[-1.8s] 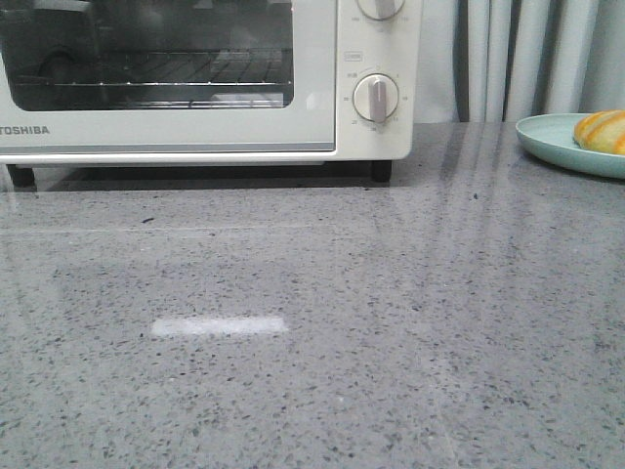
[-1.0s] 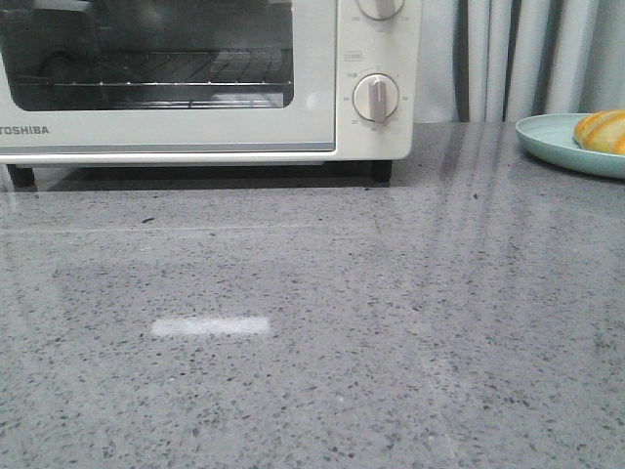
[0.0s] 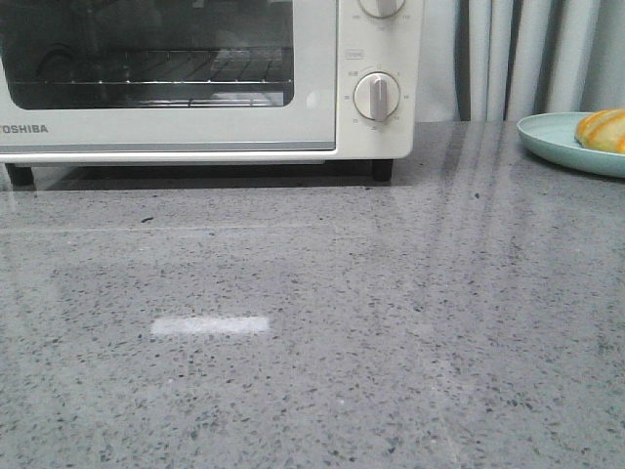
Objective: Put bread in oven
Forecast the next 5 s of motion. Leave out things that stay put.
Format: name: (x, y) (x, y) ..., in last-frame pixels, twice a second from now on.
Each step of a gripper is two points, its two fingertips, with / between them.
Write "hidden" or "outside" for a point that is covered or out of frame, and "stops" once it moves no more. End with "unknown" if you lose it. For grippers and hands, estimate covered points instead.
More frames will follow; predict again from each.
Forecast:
oven door with glass window: (164, 70) (164, 70) (164, 70) (164, 70) (162, 74) (162, 198) stops
golden croissant bread: (607, 133) (607, 133) (607, 133) (607, 133) (607, 133) (607, 133) (607, 133) (607, 133) (608, 132) (608, 114) (558, 45)
left gripper: outside outside outside outside outside (44, 213)/(27, 244) (6, 125)/(2, 151) outside outside outside outside

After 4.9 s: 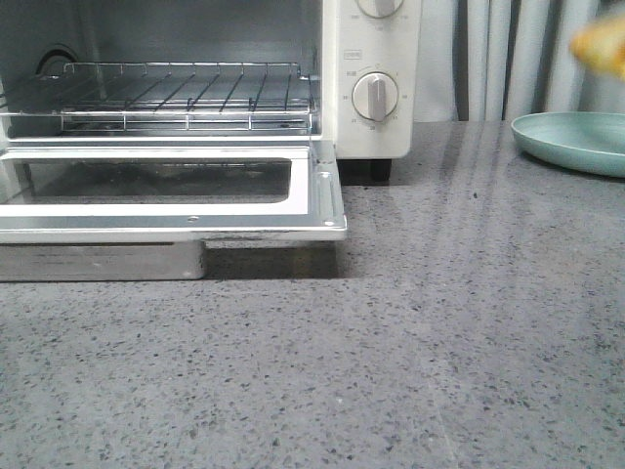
golden croissant bread: (607, 47) (359, 39) (110, 31) (84, 42) (111, 57) (126, 66) stops
right gripper: outside outside (106, 57)/(88, 34) (123, 70)/(105, 45) (136, 85)/(139, 61) (121, 92)/(205, 80) outside outside outside outside outside

